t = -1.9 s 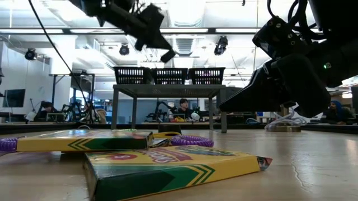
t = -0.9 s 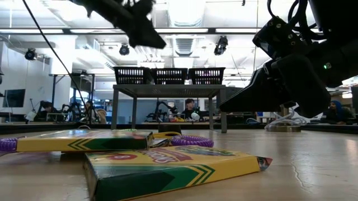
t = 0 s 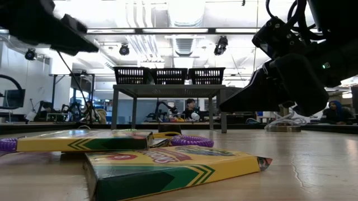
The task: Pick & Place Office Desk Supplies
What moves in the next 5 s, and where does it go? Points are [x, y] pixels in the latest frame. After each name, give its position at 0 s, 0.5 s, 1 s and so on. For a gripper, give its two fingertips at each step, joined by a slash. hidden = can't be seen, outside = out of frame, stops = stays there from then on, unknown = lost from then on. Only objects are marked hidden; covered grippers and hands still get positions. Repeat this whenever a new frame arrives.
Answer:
robot's left gripper: [98, 52]/[89, 48] [87, 79]/[77, 79] [74, 100]/[59, 101] [65, 113]/[49, 114] [61, 93]/[38, 94] [38, 122]/[8, 128] [30, 136]/outside [46, 128]/[17, 137] [50, 63]/[28, 56] [36, 110]/outside [44, 111]/[10, 110]
robot's right gripper: [220, 109]/[220, 108] [219, 109]/[220, 108] [219, 109]/[219, 108] [219, 109]/[219, 108] [216, 110]/[217, 109] [187, 119]/[188, 117] [158, 105]/[158, 102] [179, 106]/[173, 101] [146, 97]/[143, 91] [132, 104]/[136, 109] [144, 109]/[145, 125]

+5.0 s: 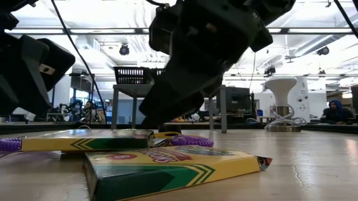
yellow and green crayon box: [88, 140] [80, 141] [101, 113] [125, 82] [157, 45] [192, 6] [187, 0] [185, 0] [186, 2] [181, 13] [157, 25]
purple coil keychain: [3, 145] [0, 145] hidden hidden [25, 145] stops
robot's left gripper: [44, 111]/[10, 110] [33, 151]/outside [67, 162]/[47, 166] [53, 135]/[29, 136] [76, 61]/[62, 56] [158, 22]/[153, 13] outside outside outside outside outside
robot's right gripper: [144, 109]/[145, 125] [143, 110]/[147, 136] [121, 111]/[127, 135] [119, 129]/[122, 131] [169, 60]/[170, 62] [180, 23]/[180, 25] [178, 8]/[178, 10] [176, 11]/[177, 13] [176, 14]/[176, 18] [177, 56]/[181, 61] [223, 125]/[225, 120]

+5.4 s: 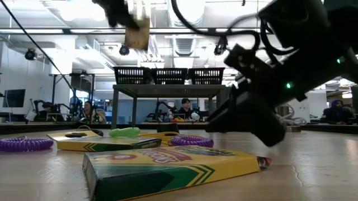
yellow and green crayon box: [138, 34] [139, 65] [142, 64] [141, 67] [141, 70] [140, 73] [139, 73] [137, 75] [133, 78] stops
robot's left gripper: [138, 34]/[139, 33] [139, 67]/[139, 66] [142, 64]/[142, 64] [143, 68]/[143, 68] [145, 66]/[145, 66] [144, 66]/[145, 67] [144, 62]/[145, 64] [143, 61]/[143, 64] [144, 47]/[144, 50] [133, 31]/[130, 32] [88, 67]/[78, 64]
robot's right gripper: [205, 129]/[208, 121] [202, 131]/[205, 123] [202, 131]/[205, 123] [202, 131]/[205, 124] [202, 131]/[206, 124] [202, 131]/[206, 124] [202, 131]/[206, 124] [202, 133]/[206, 125] [202, 133]/[206, 125] [203, 103]/[207, 98] [184, 100]/[190, 103]

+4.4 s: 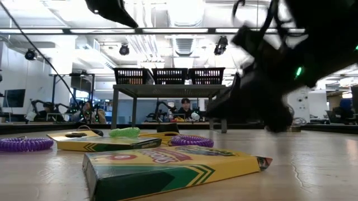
black binder clip: [168, 129] [168, 129] [168, 129] [168, 129] [169, 129] [169, 98] [169, 68] hidden hidden hidden hidden
robot's left gripper: [137, 28]/[135, 28] [92, 60]/[83, 59] [91, 71]/[82, 68] [91, 69]/[83, 66] [91, 70]/[83, 66] [91, 69]/[83, 66] [90, 73]/[82, 69] [90, 72]/[82, 68] [89, 72]/[81, 68] [90, 68]/[83, 63] [90, 69]/[83, 63]
robot's right gripper: [204, 116]/[207, 109] [194, 104]/[200, 104] [170, 113]/[181, 115] [165, 135]/[170, 132] [178, 124]/[180, 122] [162, 53]/[162, 53] [174, 66]/[174, 66] [164, 59]/[170, 60] [145, 43]/[151, 44] [193, 115]/[196, 114] [183, 130]/[185, 130]

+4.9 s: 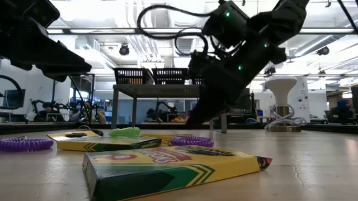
yellow rubber band: [163, 137] [163, 137] [163, 137] [163, 137] [163, 137] [163, 137] [161, 127] [160, 97] [165, 40] hidden [171, 55]
robot's right gripper: [187, 126]/[188, 126] [176, 122]/[176, 122] [171, 92]/[172, 92] [153, 138]/[157, 137] [158, 92]/[158, 92] [157, 127]/[160, 126] [151, 128]/[151, 128] [156, 67]/[156, 67] outside [173, 7]/[173, 7] [168, 51]/[168, 51]

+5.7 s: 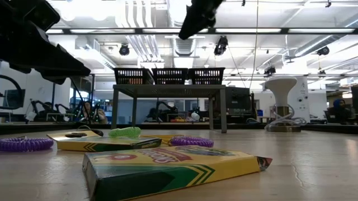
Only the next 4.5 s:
robot's left gripper: [89, 72]/[82, 67] [98, 46]/[91, 39] [127, 40]/[125, 33] [132, 65]/[131, 60] [136, 121]/[138, 121] [134, 135]/[136, 135] [134, 136]/[134, 136] [141, 89]/[141, 89] outside [169, 24]/[170, 24]
robot's right gripper: [181, 39]/[184, 40] [203, 80]/[203, 81] [212, 96]/[210, 98] [201, 114]/[200, 115] [205, 114]/[203, 115] [206, 116]/[205, 117] stops

